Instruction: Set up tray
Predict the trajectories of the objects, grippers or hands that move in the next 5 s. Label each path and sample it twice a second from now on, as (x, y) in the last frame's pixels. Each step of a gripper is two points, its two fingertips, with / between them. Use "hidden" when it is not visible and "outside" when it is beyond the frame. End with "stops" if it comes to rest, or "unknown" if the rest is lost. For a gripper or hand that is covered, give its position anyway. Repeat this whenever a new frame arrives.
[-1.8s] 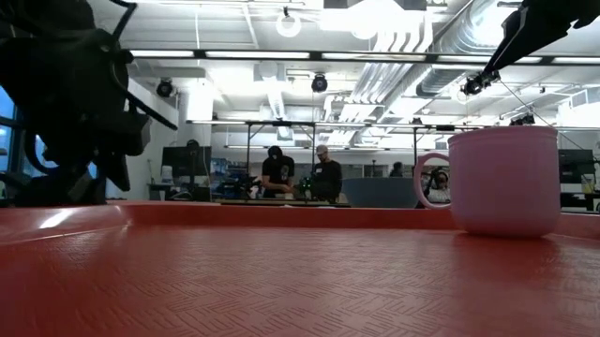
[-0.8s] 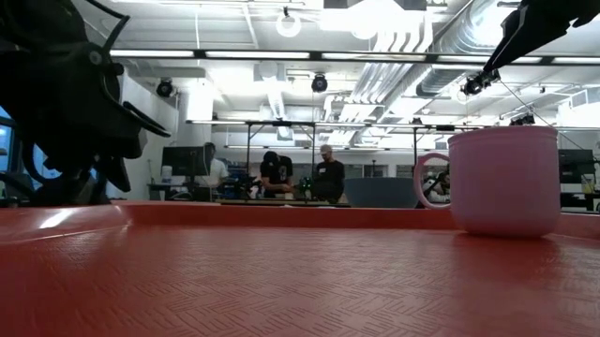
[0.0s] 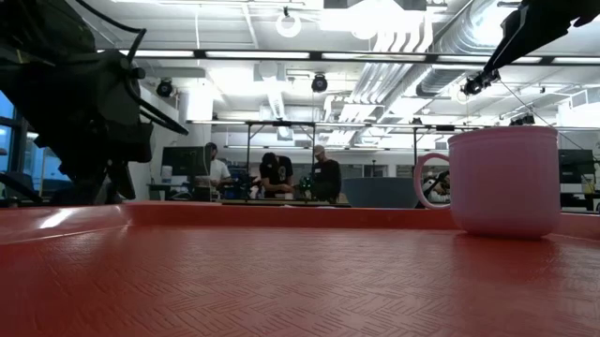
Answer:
orange-red plate: hidden hidden (175, 183) (197, 147) (234, 87) (270, 28) (296, 14) (300, 12) (306, 13) (312, 20) (310, 22)
robot's left gripper: (132, 205)/(124, 223) (126, 217)/(125, 218) (138, 194)/(138, 194) (177, 143)/(177, 144) (220, 45)/(220, 45) (223, 16)/(223, 17) outside outside outside outside/(231, 3) outside/(206, 40)
robot's right gripper: (493, 77)/(485, 78) (494, 76)/(486, 78) (495, 76)/(486, 78) (493, 74)/(484, 76) (475, 65)/(462, 63) (432, 51)/(414, 34) (384, 54)/(371, 26) (373, 39)/(368, 28) (375, 42)/(374, 42) stops

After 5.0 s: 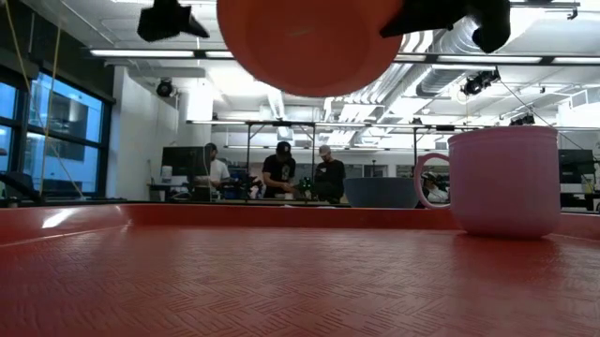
orange-red plate: (310, 22) (312, 42) (313, 62) (340, 97) (380, 123) (416, 139) (452, 154) (473, 245) stops
robot's left gripper: outside/(206, 40) (190, 26)/(190, 59) (186, 42)/(193, 71) (190, 52)/(199, 78) (191, 54)/(199, 79) (191, 54)/(199, 79) (192, 54)/(199, 80) (192, 55)/(199, 80) (192, 56)/(198, 81) (192, 59)/(197, 84) (193, 69)/(194, 91)
robot's right gripper: (378, 42)/(378, 42) (382, 27)/(382, 27) outside (488, 58)/(488, 58) outside outside outside outside outside outside (387, 66)/(390, 67)

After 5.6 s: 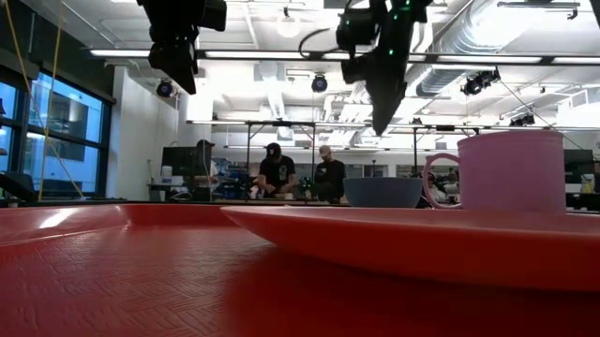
robot's right gripper: (376, 139)/(378, 141) (363, 129)/(366, 141) (382, 173)/(386, 176) (394, 196)/(397, 198) (373, 167)/(376, 171) (367, 158)/(370, 164) (365, 176)/(368, 179) (360, 175)/(364, 179) (354, 193)/(358, 193) (357, 193)/(357, 193) (366, 193)/(366, 193)

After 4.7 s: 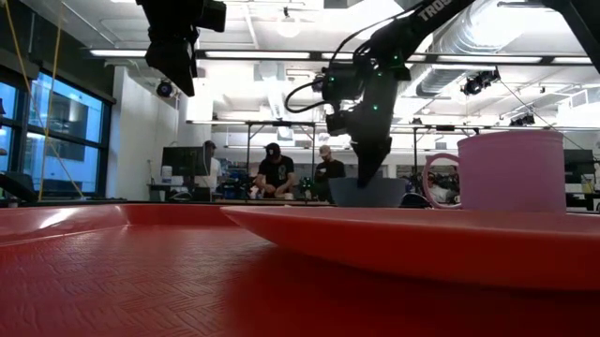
grey-blue bowl: (368, 195) (376, 189) (383, 126) (390, 63) (397, 0) (409, 5) (421, 11) (434, 39) (447, 86) (452, 107) (471, 148)
robot's right gripper: (361, 194)/(361, 194) (372, 183)/(372, 183) (384, 114)/(384, 114) (396, 42)/(396, 42) outside outside outside outside (522, 78)/(522, 78) (502, 81)/(502, 81) (532, 143)/(532, 143)

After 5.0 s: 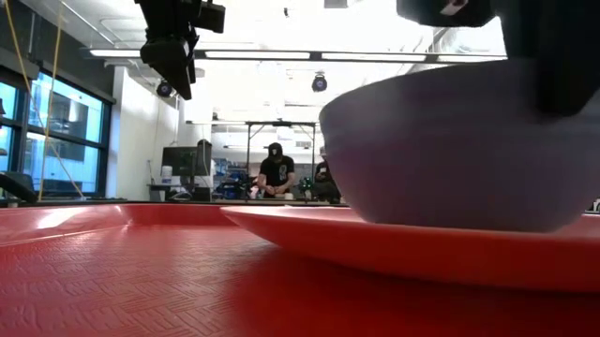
grey-blue bowl: (471, 148) (493, 139) (516, 130) (525, 126) stops
robot's left gripper: (195, 83)/(190, 100) (195, 83)/(189, 100) (194, 83)/(189, 100) (194, 83)/(189, 100) (195, 83)/(189, 100) (192, 80)/(185, 99) (224, 117)/(226, 124) (233, 123)/(244, 113) (221, 135)/(232, 110) (227, 160)/(242, 135) (258, 187)/(279, 163)
robot's right gripper: (532, 143)/(532, 143) (500, 61)/(494, 64) outside/(515, 58) outside/(561, 14) outside outside outside outside outside outside outside

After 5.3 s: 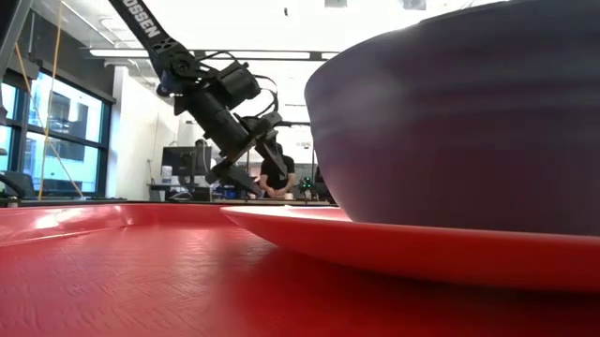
grey utensil: hidden hidden hidden hidden hidden hidden hidden hidden (316, 196) (296, 192) (268, 171)
robot's left gripper: (262, 194)/(286, 174) (255, 213)/(280, 192) (265, 217)/(291, 193) (272, 214)/(297, 189) (278, 216)/(303, 192) (289, 216)/(307, 200) (297, 218)/(298, 218) (313, 200)/(313, 199) (308, 203)/(309, 201) (302, 207)/(314, 196) (258, 167)/(269, 159)

